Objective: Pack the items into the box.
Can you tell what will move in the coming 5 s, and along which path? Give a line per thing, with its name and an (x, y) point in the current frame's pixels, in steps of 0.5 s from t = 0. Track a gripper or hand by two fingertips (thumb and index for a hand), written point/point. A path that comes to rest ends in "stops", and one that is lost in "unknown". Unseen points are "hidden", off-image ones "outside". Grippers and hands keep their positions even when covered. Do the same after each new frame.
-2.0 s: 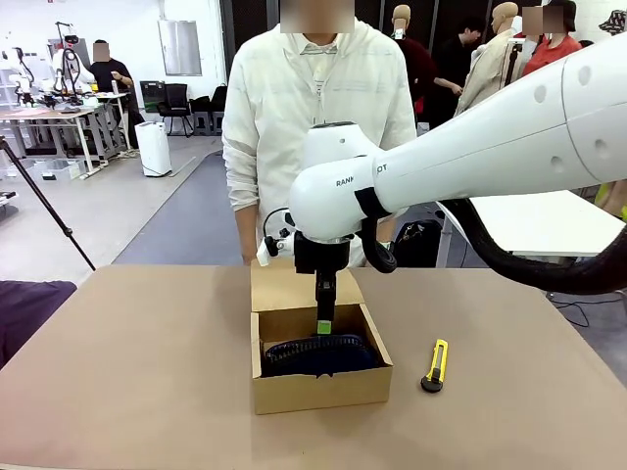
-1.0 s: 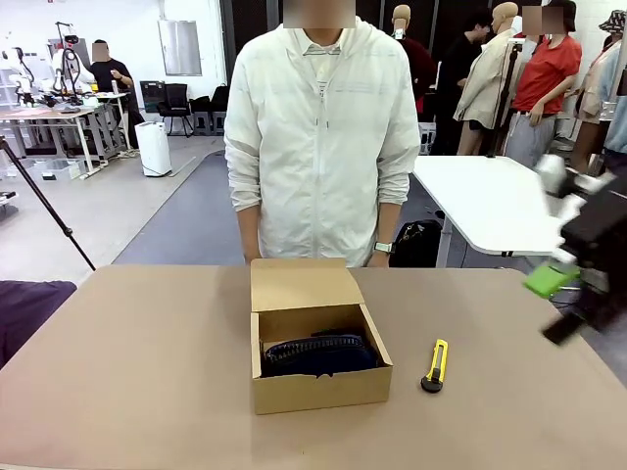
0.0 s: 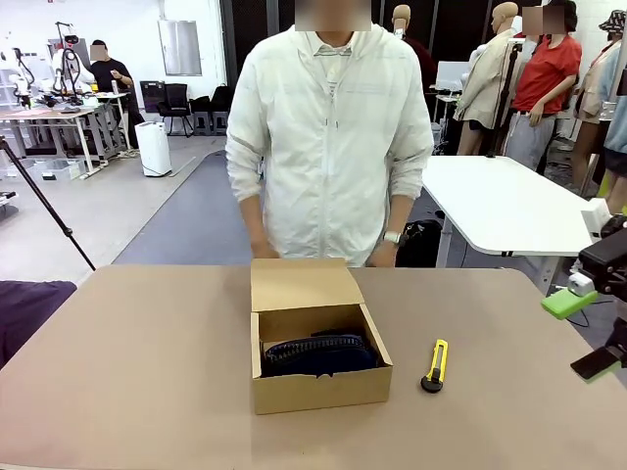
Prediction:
hand on the left: (277, 262)/(270, 277) (277, 10)/(270, 0) (292, 141)/(284, 144) (308, 272)/(298, 289) (308, 267)/(300, 283) (309, 261)/(302, 277) (310, 255)/(303, 271) (310, 250)/(305, 265) (311, 244)/(307, 258) (308, 239)/(305, 252) (289, 242)/(286, 253)
hand on the right: (368, 265)/(374, 280) (420, 12)/(428, 0) (369, 143)/(381, 146) (317, 274)/(333, 293) (318, 267)/(332, 286) (319, 260)/(332, 278) (320, 252)/(331, 271) (321, 245)/(330, 264) (322, 238)/(330, 256) (326, 231)/(331, 249) (346, 236)/(345, 251)
robot's left gripper: outside outside outside outside outside outside outside outside outside (20, 155)/(22, 223) (20, 155)/(22, 223)
robot's right gripper: (578, 374)/(550, 312) (579, 374)/(551, 312) (579, 374)/(551, 313) (579, 374)/(551, 313) (579, 375)/(551, 313) (534, 358)/(495, 305) (470, 333)/(435, 290) (489, 332)/(453, 287) (471, 322)/(441, 280) (434, 313)/(414, 270) (411, 324)/(395, 281)

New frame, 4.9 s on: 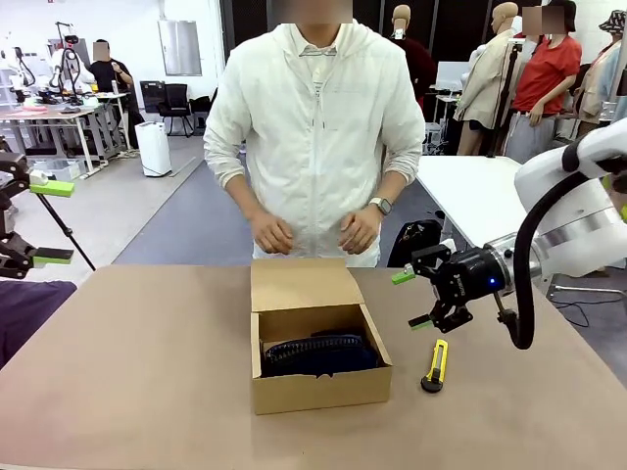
hand on the left: (292, 237)/(291, 248) (275, 260)/(268, 274) (259, 277)/(253, 289) stops
hand on the right: (342, 229)/(340, 245) (361, 264)/(366, 277) (371, 276)/(375, 290) stops
robot's left gripper: (20, 155)/(22, 223) (71, 193)/(70, 253) (54, 180)/(55, 243) (160, 265)/(155, 314) (205, 292)/(195, 326) (201, 277)/(193, 313) (235, 265)/(224, 294) (257, 278)/(247, 305) (271, 283)/(265, 307) (276, 289)/(272, 304) (277, 285)/(275, 292)
robot's right gripper: (411, 324)/(395, 280) (417, 315)/(400, 272) (417, 317)/(400, 274) (407, 314)/(394, 272) (396, 324)/(382, 287) (396, 320)/(383, 283) (388, 301)/(377, 268) (372, 298)/(363, 267) (354, 297)/(349, 268) (348, 292)/(345, 275) (347, 289)/(345, 274)

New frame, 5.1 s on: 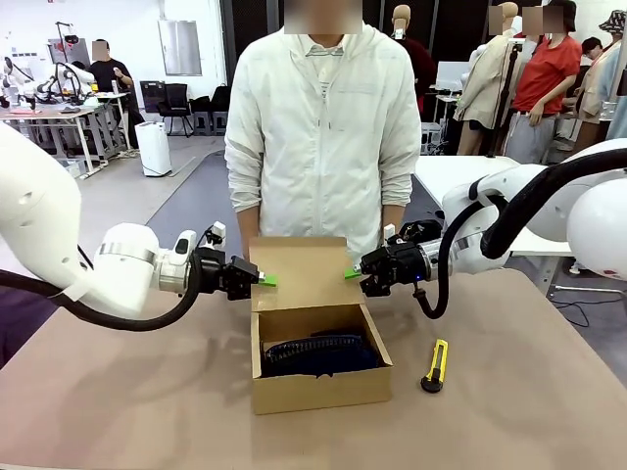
brown cardboard box: (315, 331) (315, 319) (315, 319) (317, 330) (319, 341) (320, 350) (320, 353) (320, 356) stops
robot's left gripper: (276, 281)/(275, 288) (274, 276)/(273, 281) (274, 277)/(273, 282) (276, 281)/(275, 281) (269, 287)/(268, 281) (278, 315)/(278, 305) (261, 336)/(261, 316) (229, 284)/(215, 259) (250, 292)/(238, 262) (270, 340)/(266, 313) (271, 334)/(267, 308)
robot's right gripper: (347, 289)/(345, 274) (353, 279)/(352, 266) (353, 284)/(352, 272) (351, 279)/(352, 273) (350, 274)/(354, 280) (353, 300)/(358, 311) (375, 306)/(384, 326) (403, 268)/(404, 284) (354, 267)/(355, 286) (344, 306)/(351, 330) (346, 319)/(355, 344)

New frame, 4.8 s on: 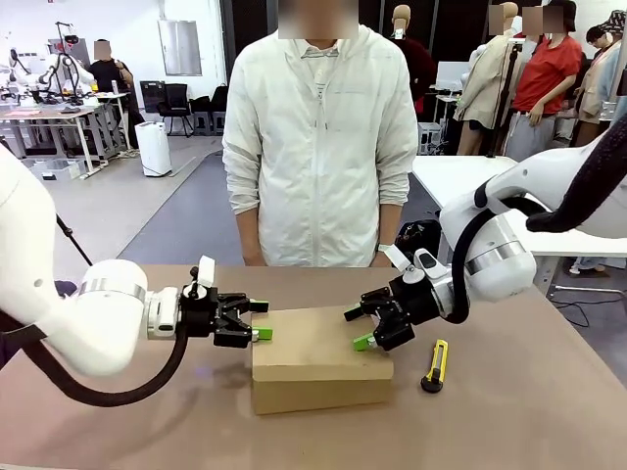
hand on the left: (265, 276)/(260, 290) (268, 270)/(262, 282) (270, 264)/(265, 275) (280, 271)/(275, 283) (290, 308)/(283, 324) (287, 351)/(273, 368) (290, 346)/(272, 366) (294, 341)/(272, 364) (291, 278)/(284, 295) (272, 268)/(268, 282) (250, 274)/(244, 287)
hand on the right: (368, 276)/(372, 290) (364, 270)/(368, 283) (360, 263)/(364, 276) (354, 269)/(358, 283) (345, 306)/(351, 324) (340, 351)/(349, 373) (336, 346)/(351, 370) (332, 342)/(353, 368) (341, 280)/(351, 304) (350, 270)/(357, 288) (360, 275)/(364, 288)
robot's left gripper: (272, 333)/(268, 307) (269, 335)/(268, 309) (248, 290)/(249, 287) (155, 259)/(161, 284) (166, 263)/(172, 288) stops
robot's right gripper: (346, 319)/(354, 344) (349, 312)/(360, 334) (395, 279)/(404, 272) (476, 278)/(483, 245) stops

